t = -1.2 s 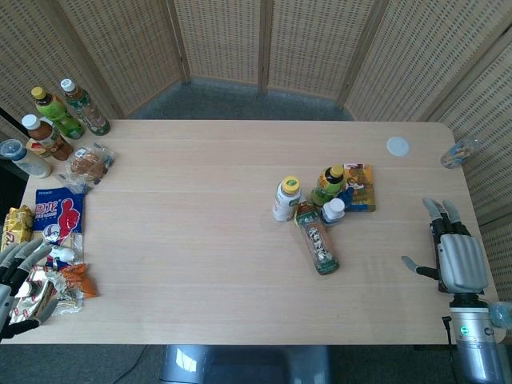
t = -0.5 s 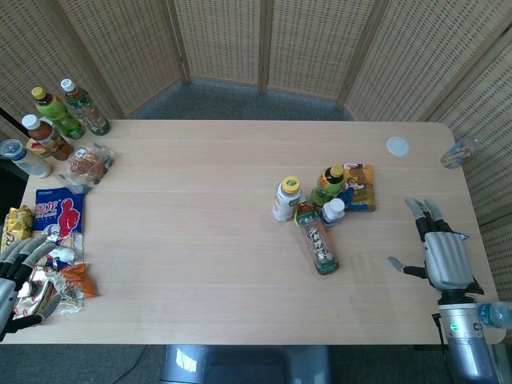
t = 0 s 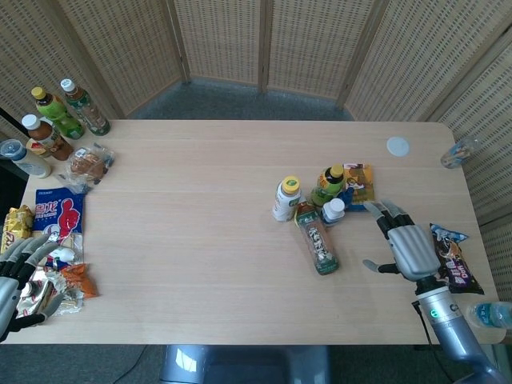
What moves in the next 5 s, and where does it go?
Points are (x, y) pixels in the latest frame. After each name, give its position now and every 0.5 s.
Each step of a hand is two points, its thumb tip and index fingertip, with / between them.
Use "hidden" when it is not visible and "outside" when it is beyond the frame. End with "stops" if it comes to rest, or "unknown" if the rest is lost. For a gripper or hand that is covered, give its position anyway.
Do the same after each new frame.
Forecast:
brown tea bottle with green label: (317, 238) (317, 238) (317, 238) (317, 238) (317, 238) (317, 238) (317, 238) (328, 231) (327, 245) (323, 264) (324, 265)
small white bottle with blue label: (331, 213) (331, 213) (331, 213) (331, 213) (331, 213) (331, 213) (331, 213) (342, 207) (345, 203) stops
yellow and blue snack pack: (358, 187) (358, 187) (358, 187) (358, 187) (358, 187) (358, 187) (358, 187) (360, 187) (364, 184) (368, 180) (368, 180)
small dark blue bottle: (345, 198) (345, 198) (345, 198) (345, 198) (345, 198) (345, 198) (345, 198) (355, 189) (360, 181) (363, 174) (363, 174)
right robot hand: (363, 262)/(365, 203) (344, 270)/(334, 214) (327, 277)/(308, 225) (315, 279)/(290, 230) (304, 276)/(274, 233) (301, 266)/(267, 232) (311, 261)/(279, 232) (344, 250)/(317, 216) (348, 258)/(324, 227) (344, 271)/(322, 246) (358, 283)/(330, 242)

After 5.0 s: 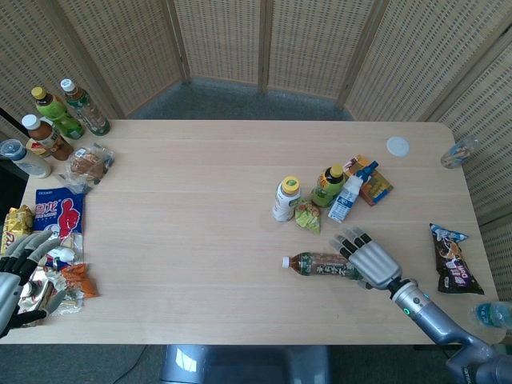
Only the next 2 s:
brown tea bottle with green label: (324, 265) (324, 262) (326, 263) (330, 246) (342, 201)
right robot hand: (358, 283)/(330, 242) (344, 287)/(318, 246) (337, 279)/(324, 249) (341, 264)/(335, 230) (354, 228)/(355, 185)

